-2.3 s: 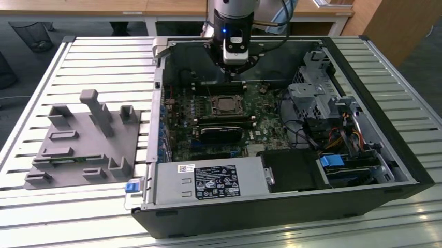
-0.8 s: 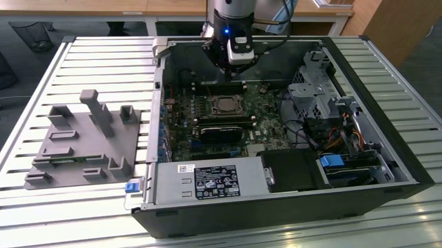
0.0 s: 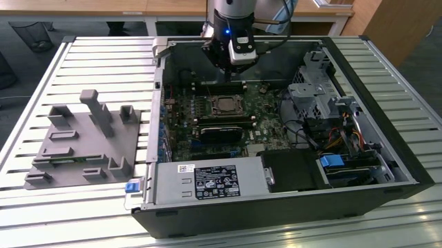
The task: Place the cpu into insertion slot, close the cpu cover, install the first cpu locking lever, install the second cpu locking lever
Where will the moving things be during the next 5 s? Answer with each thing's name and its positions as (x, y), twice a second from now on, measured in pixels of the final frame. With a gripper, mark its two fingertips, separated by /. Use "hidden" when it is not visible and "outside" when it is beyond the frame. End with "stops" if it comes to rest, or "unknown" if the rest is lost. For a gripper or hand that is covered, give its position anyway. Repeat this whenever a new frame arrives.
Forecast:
gripper: (228, 87)/(228, 87) (228, 87)/(228, 87) (228, 87)/(228, 87) (228, 87)/(228, 87) (228, 87)/(228, 87) (228, 87)/(228, 87) (227, 87)/(227, 87) (226, 87)/(226, 87) (223, 87)/(223, 87) (220, 88)/(220, 88) (217, 88)/(217, 88)

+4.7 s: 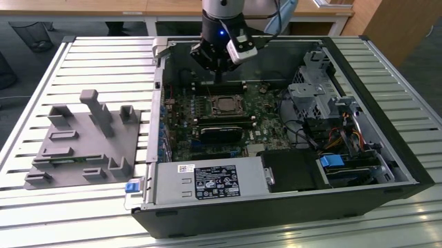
gripper: (219, 88)/(219, 88) (215, 88)/(215, 88) (212, 89)/(212, 89) (211, 90)/(211, 90) (208, 91)/(208, 91) (206, 91)/(205, 91) (204, 92)/(204, 92) (203, 92)/(203, 92) (202, 91)/(202, 91) stops

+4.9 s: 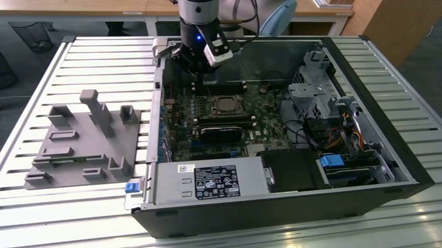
metal cpu locking lever: (209, 90) (209, 90) (209, 90) (209, 90) (210, 89) (211, 89) (212, 89) (219, 91) stops
gripper: (201, 89)/(201, 89) (201, 88)/(201, 88) (202, 88)/(202, 88) (204, 88)/(204, 88) (205, 88)/(205, 88) (207, 88)/(207, 88) (210, 88)/(209, 88) (214, 88)/(213, 88) stops

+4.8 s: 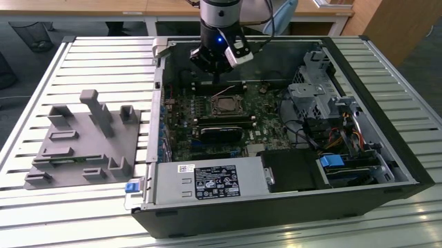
gripper: (217, 87)/(217, 87) (217, 88)/(217, 88) (219, 89)/(218, 89) (220, 89)/(219, 89) (220, 90)/(220, 90) (222, 90)/(222, 90) (224, 91)/(224, 91) (225, 92)/(225, 92) stops

